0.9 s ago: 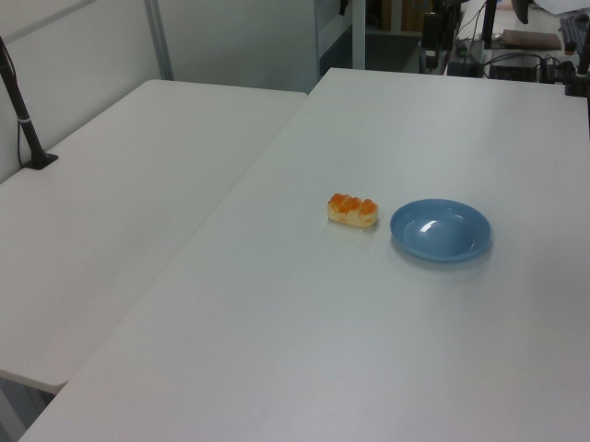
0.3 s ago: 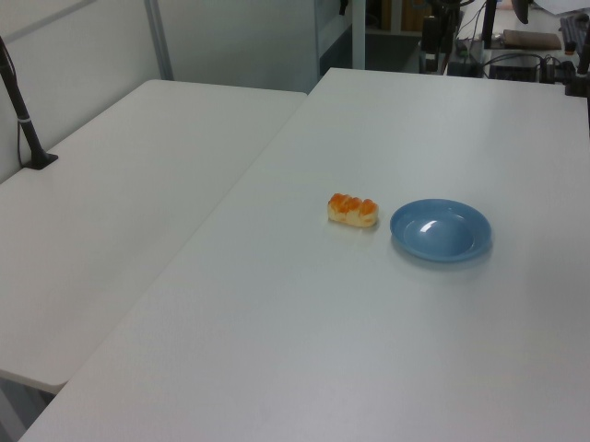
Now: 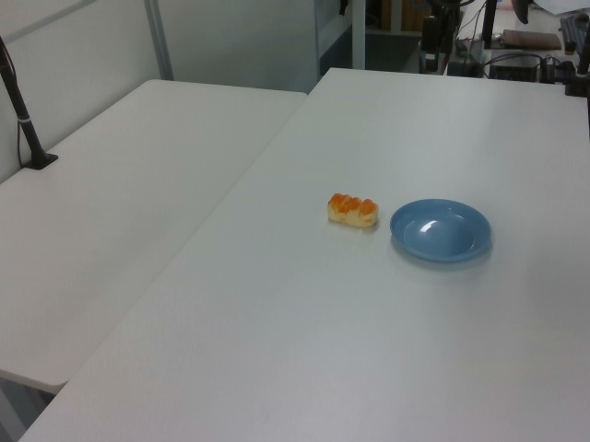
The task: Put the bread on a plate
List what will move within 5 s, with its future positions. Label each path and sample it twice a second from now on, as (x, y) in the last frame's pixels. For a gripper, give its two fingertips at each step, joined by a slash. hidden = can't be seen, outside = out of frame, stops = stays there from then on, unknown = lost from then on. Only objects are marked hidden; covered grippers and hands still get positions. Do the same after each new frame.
bread roll: (353, 211) (353, 211) (353, 211) (353, 211) (353, 211) (353, 211) (353, 211) (353, 207) (368, 191) (426, 188) (443, 217)
gripper: (445, 53)/(431, 71) (430, 67)/(416, 85) (397, 113)/(383, 132) (385, 140)/(371, 160) (378, 167)/(365, 188) (369, 183)/(355, 204) (366, 197)/(349, 217) (357, 211)/(347, 221) (368, 195)/(360, 204) (426, 193)/(419, 203) (441, 218)/(436, 230)

